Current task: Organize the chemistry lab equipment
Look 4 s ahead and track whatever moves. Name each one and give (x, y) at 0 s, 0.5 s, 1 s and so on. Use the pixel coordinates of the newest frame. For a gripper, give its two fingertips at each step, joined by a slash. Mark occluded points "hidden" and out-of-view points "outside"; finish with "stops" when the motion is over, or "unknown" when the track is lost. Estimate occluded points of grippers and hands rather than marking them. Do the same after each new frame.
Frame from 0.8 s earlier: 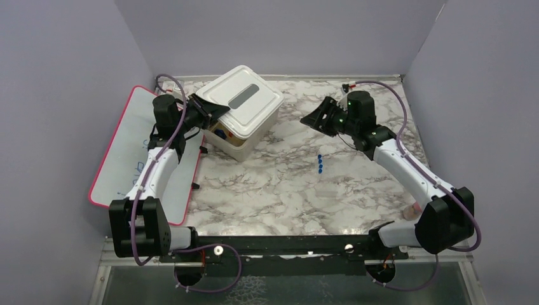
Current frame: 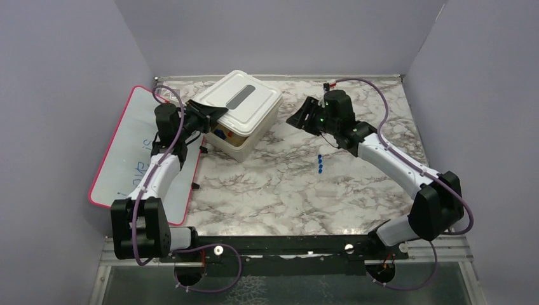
robot's left gripper: (226, 110)/(226, 108) (225, 114)/(226, 112) (210, 131)/(214, 122) (192, 140)/(204, 128) (195, 137)/(211, 125) (195, 137)/(206, 128) (191, 132)/(205, 124) (201, 121)/(219, 119) (191, 128)/(214, 129)
robot's right gripper: (287, 121)/(297, 125) (278, 119)/(288, 122) (269, 122)/(281, 125) (266, 123)/(278, 125) (261, 126)/(273, 127) (258, 127)/(269, 128) (260, 125)/(272, 126) (303, 121)/(318, 122) (365, 138)/(384, 142)

